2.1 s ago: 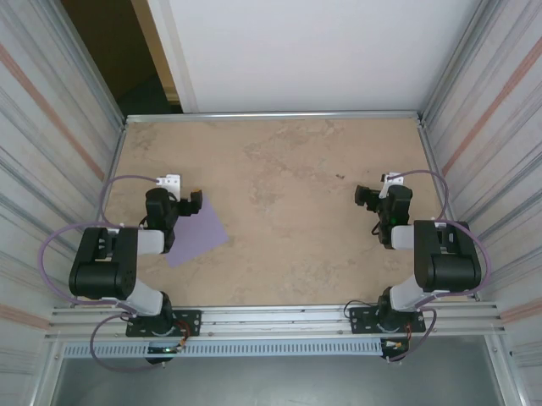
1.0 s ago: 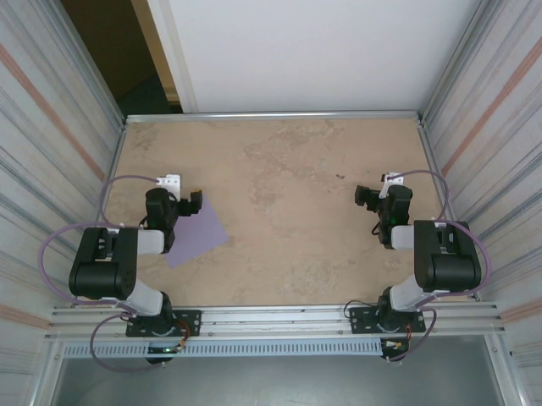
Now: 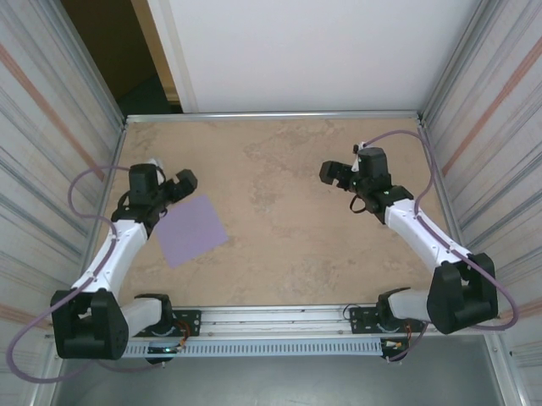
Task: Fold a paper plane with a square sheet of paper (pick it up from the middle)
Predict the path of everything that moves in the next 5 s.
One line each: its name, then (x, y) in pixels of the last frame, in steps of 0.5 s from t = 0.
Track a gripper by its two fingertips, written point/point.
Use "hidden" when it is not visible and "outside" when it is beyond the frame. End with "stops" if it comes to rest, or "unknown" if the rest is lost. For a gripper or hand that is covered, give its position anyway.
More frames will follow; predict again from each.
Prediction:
purple square paper sheet: (189, 229) (212, 226) (235, 223) (257, 220) (264, 225) (264, 225) (264, 224) (263, 221) (262, 220) (263, 219) (263, 199)
robot's left gripper: (167, 192)/(191, 178) (183, 226)/(203, 210) (193, 220)/(211, 207) (254, 216)/(271, 211) (248, 203)/(262, 197) (246, 214)/(259, 209) (245, 222)/(259, 216) (246, 221)/(263, 212) (247, 223)/(263, 215) (250, 226)/(261, 222) (253, 206)/(259, 203)
robot's right gripper: (326, 169)/(353, 175) (301, 183)/(326, 191) (294, 183)/(319, 192) (298, 184)/(322, 195) (289, 203)/(305, 210) (278, 216)/(290, 223) (278, 217)/(290, 223) (275, 214)/(287, 220) (270, 213)/(278, 218) (270, 213)/(277, 218) (288, 190)/(301, 201)

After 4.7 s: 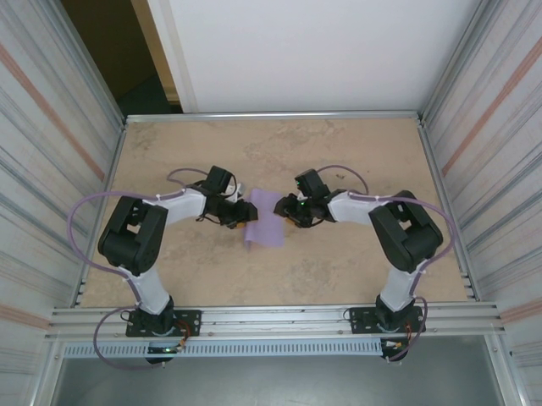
purple square paper sheet: (264, 218) (263, 186) (270, 171) (268, 168) (270, 171) (305, 174) (320, 189) (293, 214) (269, 208) (266, 207) (264, 206)
robot's left gripper: (250, 223)/(258, 220) (257, 190)/(261, 187) (263, 175)/(265, 172) (258, 175)/(260, 171) (257, 179)/(259, 175) (227, 184)/(238, 171) (206, 190)/(221, 176) (212, 205)/(227, 191) (236, 216)/(251, 206) (244, 215)/(257, 207) (249, 212)/(260, 205)
robot's right gripper: (276, 212)/(286, 218) (290, 180)/(305, 193) (279, 167)/(290, 179) (279, 164)/(284, 171) (284, 168)/(285, 168) (308, 168)/(308, 168) (325, 168)/(325, 168) (270, 197)/(270, 197) (276, 204)/(276, 204) (267, 201)/(267, 201) (269, 201)/(269, 201)

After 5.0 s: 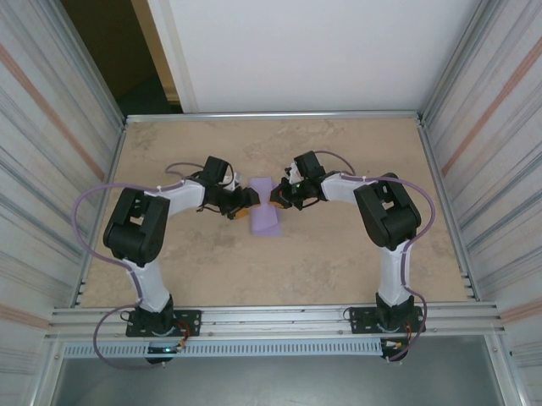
robot's right gripper: (269, 201)/(269, 201) (268, 202)/(268, 202) (278, 200)/(286, 206) (293, 202)/(303, 209) (313, 202)/(322, 210) (326, 200)/(335, 208) (326, 200)/(334, 208) (325, 200)/(334, 208) (311, 204)/(319, 209) (272, 203)/(274, 205) (270, 207)/(270, 207)

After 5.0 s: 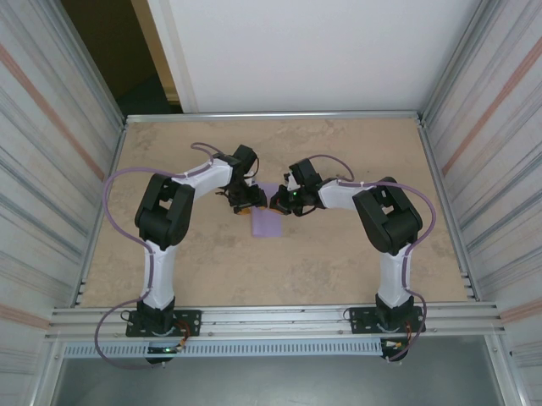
purple square paper sheet: (266, 210) (267, 210) (267, 210) (267, 210) (267, 210) (267, 210) (270, 221) (272, 228) stops
robot's left gripper: (249, 218)/(262, 215) (249, 218)/(263, 215) (249, 218)/(263, 215) (249, 218)/(263, 215) (249, 218)/(263, 215) (250, 215)/(266, 211) (250, 229)/(266, 223) (257, 238)/(271, 233) (256, 240)/(267, 235) stops
robot's right gripper: (270, 207)/(270, 207) (277, 204)/(277, 204) (275, 206)/(275, 206) (275, 210)/(275, 210) (275, 212)/(275, 212) (275, 212)/(275, 212) (277, 224)/(277, 224) (280, 231)/(280, 231) (284, 225)/(288, 227) (302, 220)/(306, 223) (302, 220)/(306, 223)

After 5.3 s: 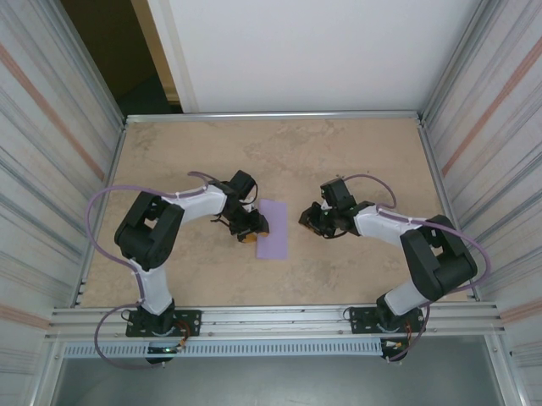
robot's left gripper: (256, 242)/(266, 238) (255, 243)/(266, 239) (255, 243)/(266, 239) (256, 239)/(267, 235) (259, 208)/(265, 206) (270, 227)/(270, 227) (268, 235)/(269, 235) (245, 235)/(245, 235) (262, 229)/(262, 229) (248, 225)/(248, 224) (259, 219)/(259, 219)
robot's right gripper: (301, 222)/(305, 225) (288, 227)/(292, 229) (279, 232)/(281, 233) (278, 233)/(279, 234) stops

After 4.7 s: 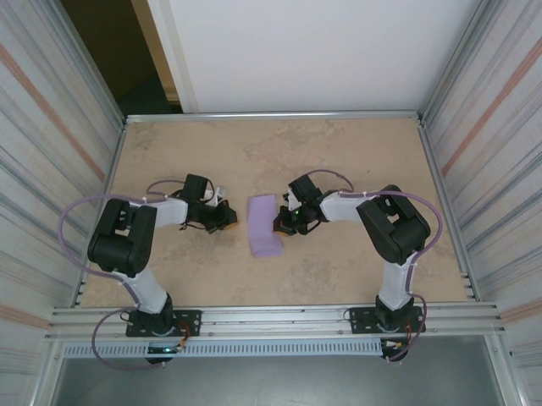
robot's left gripper: (239, 222)/(239, 222) (256, 218)/(256, 218) (249, 212)/(249, 212) (257, 208)/(257, 208) (235, 194)/(235, 194) (265, 228)/(265, 227) (257, 239)/(258, 239) (244, 238)/(244, 238) (259, 240)/(259, 240) (252, 252)/(252, 252) (244, 252)/(245, 252)

